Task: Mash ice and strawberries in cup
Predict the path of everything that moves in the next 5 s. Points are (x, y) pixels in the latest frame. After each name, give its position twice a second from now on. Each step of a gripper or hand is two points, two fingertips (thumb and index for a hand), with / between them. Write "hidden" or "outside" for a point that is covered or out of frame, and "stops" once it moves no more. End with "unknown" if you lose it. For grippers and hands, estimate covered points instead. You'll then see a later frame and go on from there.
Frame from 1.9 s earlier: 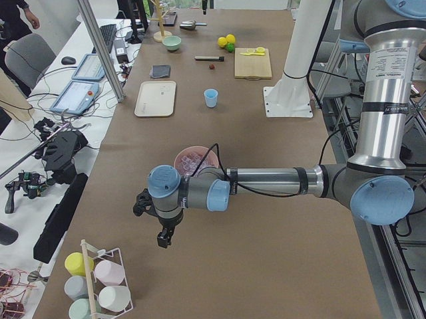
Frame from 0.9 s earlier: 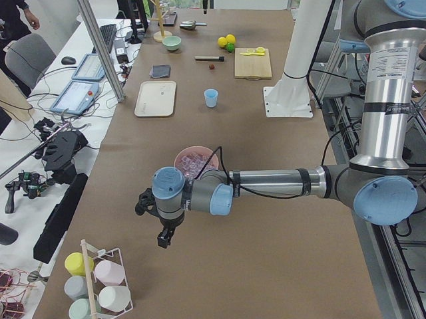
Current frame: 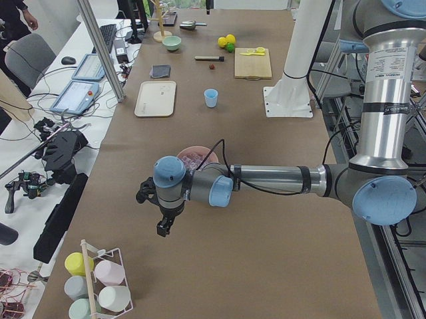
robot's left gripper: (167, 231)/(179, 211) (171, 217)/(182, 196) (176, 195)/(186, 177) (188, 178)/(192, 159) (193, 171)/(191, 154) (194, 169)/(186, 153) (200, 167)/(189, 154) (203, 170)/(193, 159) (207, 173)/(196, 162) (210, 176)/(199, 166) (210, 177)/(201, 167)

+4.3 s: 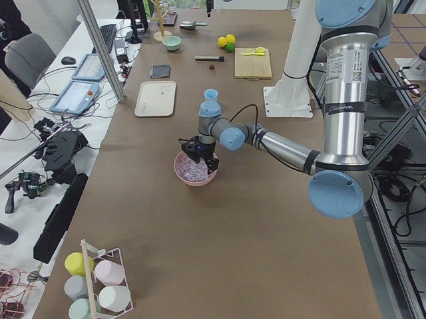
clear ice cube: (204, 172) (204, 172) (204, 172) (204, 172) (204, 172) (204, 171) (204, 167) (201, 157) (192, 124) (195, 109) (199, 96)
robot's left gripper: (209, 174)/(198, 164) (210, 177)/(200, 167) (210, 177)/(201, 168) (210, 178)/(201, 170) (209, 179)/(201, 172) (207, 178)/(203, 173) (206, 177)/(202, 173) (205, 164)/(200, 160) (194, 127)/(190, 123) (198, 103)/(195, 99) (201, 91)/(200, 87)

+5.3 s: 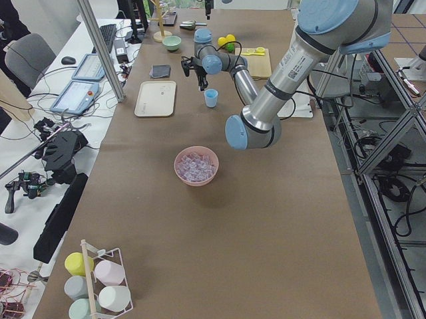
clear ice cube: (201, 89) (206, 91) (211, 93) hidden hidden hidden hidden hidden hidden hidden hidden
robot's left gripper: (202, 91)/(201, 87) (208, 92)/(206, 88) (210, 92)/(208, 87) (206, 95)/(204, 85) (196, 112)/(199, 101) (197, 134)/(204, 124) (197, 151)/(210, 141) (196, 164)/(208, 155) (197, 166)/(207, 158) stops

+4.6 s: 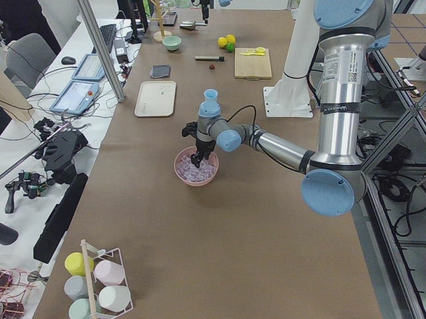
clear ice cube: (203, 164) (203, 164) (204, 164) (204, 163) (201, 154) (197, 131) (203, 109) (208, 92) (211, 92) hidden hidden
robot's left gripper: (197, 167)/(206, 160) (200, 167)/(206, 161) (200, 167)/(206, 162) (202, 164)/(205, 161) (200, 157)/(203, 154) (192, 129)/(194, 126) (201, 104)/(203, 100) (209, 92)/(210, 88) (211, 91)/(212, 88) (210, 92)/(212, 85) (204, 92)/(208, 81)

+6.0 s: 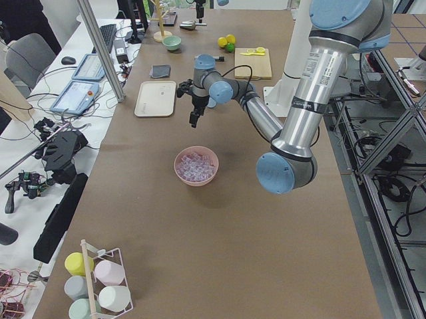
person's hand: outside outside (19, 7)/(23, 10) (21, 11)/(25, 14) (23, 15)/(27, 19) (17, 13)/(21, 18) outside outside outside outside outside
robot's left gripper: (194, 127)/(201, 116) (196, 147)/(203, 135) (200, 162)/(207, 149) (200, 168)/(206, 154) (201, 169)/(206, 156) (202, 172)/(207, 158) (204, 173)/(208, 160) (204, 174)/(208, 162) (206, 169)/(207, 166) (209, 164)/(209, 164) (205, 160)/(205, 159)

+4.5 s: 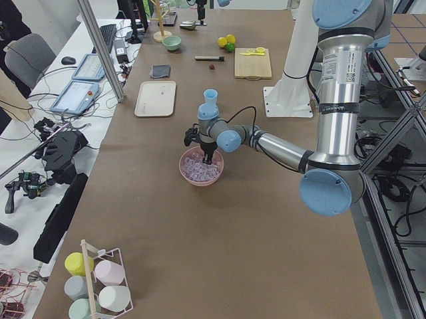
person's hand: outside outside outside outside outside (13, 13)/(12, 22) (17, 16)/(17, 23) (22, 20)/(25, 25) (27, 23)/(31, 27) outside outside
robot's left gripper: (209, 164)/(209, 164) (206, 160)/(206, 159) (196, 161)/(203, 152) (198, 161)/(207, 153) (201, 164)/(208, 157) (202, 166)/(209, 159) (202, 166)/(208, 160) stops

